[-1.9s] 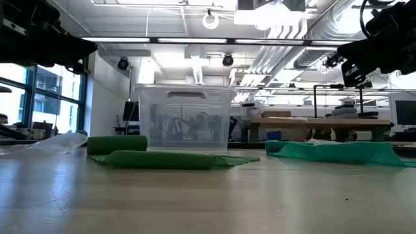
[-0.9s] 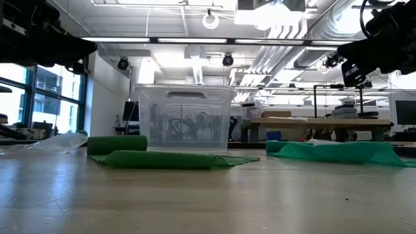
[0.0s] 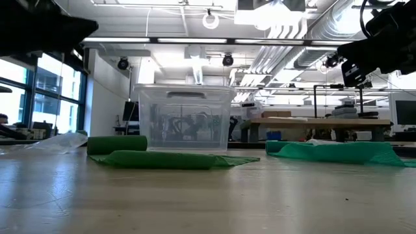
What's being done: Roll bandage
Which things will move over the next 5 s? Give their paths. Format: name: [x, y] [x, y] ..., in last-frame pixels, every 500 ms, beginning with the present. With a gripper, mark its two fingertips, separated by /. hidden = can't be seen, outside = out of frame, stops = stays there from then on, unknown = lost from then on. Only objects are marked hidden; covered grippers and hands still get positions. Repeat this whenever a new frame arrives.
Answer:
robot's left gripper: [100, 25]/[100, 25] [116, 34]/[116, 34] [109, 95]/[109, 95] [80, 126]/[87, 125] [90, 144]/[100, 142] [87, 142]/[98, 137] [86, 150]/[102, 140] [95, 148]/[109, 138] [101, 143]/[112, 133] stops

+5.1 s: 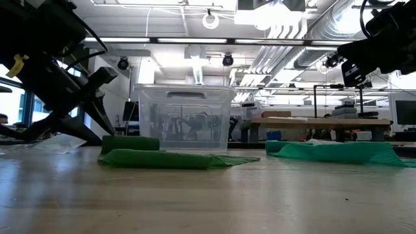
green bandage roll: [162, 155] [164, 155] [165, 155] [167, 145] [176, 113] [191, 69] [192, 52] [187, 41] [187, 24] [186, 10] hidden
robot's left gripper: [103, 143]/[113, 135] [106, 148]/[116, 140] [112, 149]/[116, 146] [129, 127]/[129, 127] [143, 44]/[143, 44] outside outside outside outside outside outside
robot's right gripper: [339, 51]/[339, 51] [339, 51]/[339, 51] [339, 51]/[339, 51] [339, 51]/[339, 51] [339, 51]/[339, 51] [339, 51]/[339, 51] [336, 45]/[336, 45] outside [275, 12]/[270, 20] [223, 51]/[214, 64] outside/[169, 18]

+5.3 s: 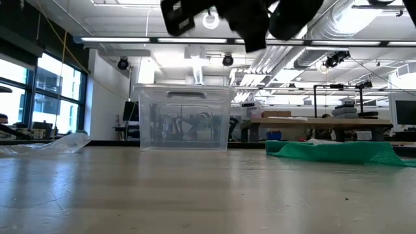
green bandage roll: hidden [147, 31] [153, 32] [162, 34] [172, 36] [184, 36] [196, 37] [204, 41] [197, 57] [204, 77] [207, 102]
robot's left gripper: outside outside outside outside outside outside outside outside [161, 16]/[161, 16] [163, 55]/[163, 55] [146, 133]/[146, 133]
robot's right gripper: outside outside [191, 27]/[191, 30] [184, 69]/[188, 71] [200, 81]/[202, 80] [184, 73]/[185, 75] [204, 86]/[204, 86] [254, 94]/[254, 94] [234, 54]/[234, 54] [246, 5]/[246, 5] [227, 6]/[227, 6]

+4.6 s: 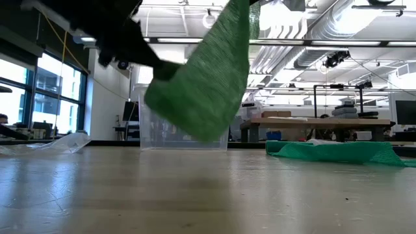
green bandage roll: [206, 82] [207, 107] [202, 90] [199, 68] [196, 45] [194, 23] [182, 38] [181, 60] [177, 79] [160, 89] [142, 98]
robot's left gripper: [162, 68]/[162, 68] [143, 143]/[143, 143] [151, 124]/[151, 124] [163, 81]/[163, 81] [145, 26]/[145, 26] [127, 16]/[127, 16] [142, 48]/[142, 48] [156, 96]/[156, 96] [144, 104]/[144, 104] [126, 115]/[126, 115] [79, 109]/[79, 109]
robot's right gripper: [247, 3]/[247, 3] outside outside [235, 5]/[235, 5] [248, 38]/[248, 38] [251, 38]/[251, 38] outside outside outside outside [253, 59]/[253, 59]

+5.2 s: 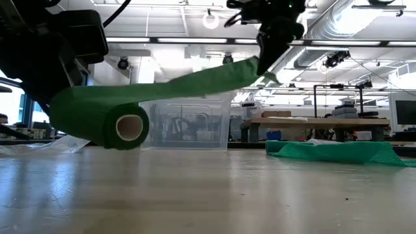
green bandage roll: [135, 102] [130, 126] [141, 133] [209, 83] [234, 71] [226, 74] [218, 76] [213, 78] [210, 77] [212, 70] [202, 34]
robot's left gripper: [67, 107]/[67, 107] [74, 113]/[74, 113] [76, 124]/[76, 124] [164, 13]/[164, 13] [170, 20]/[170, 19] [171, 24]/[171, 24] [172, 27]/[172, 27] [172, 26]/[172, 26] [170, 24]/[170, 20] [151, 55]/[153, 35] [164, 2]/outside
robot's right gripper: [260, 74]/[260, 74] [289, 48]/[286, 48] [282, 79]/[284, 79] outside outside [231, 1]/[229, 3] [222, 4]/[223, 9] [225, 12]/[225, 13] [227, 13]/[227, 13] [234, 14]/[234, 14] outside

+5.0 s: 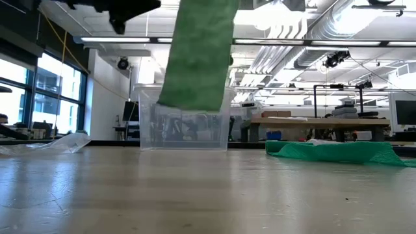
green bandage roll: [202, 34] [198, 30] [198, 39] [201, 48] [202, 48] [202, 40] [202, 33] [210, 33] [220, 36] [226, 35] [233, 29]
robot's left gripper: [164, 2]/outside outside [216, 51]/[216, 50] [217, 47]/[217, 47] [220, 69]/[218, 60] [186, 114]/[180, 106] [218, 42]/[214, 26] [220, 48]/[215, 25] [220, 37]/[214, 18] [184, 3]/outside outside

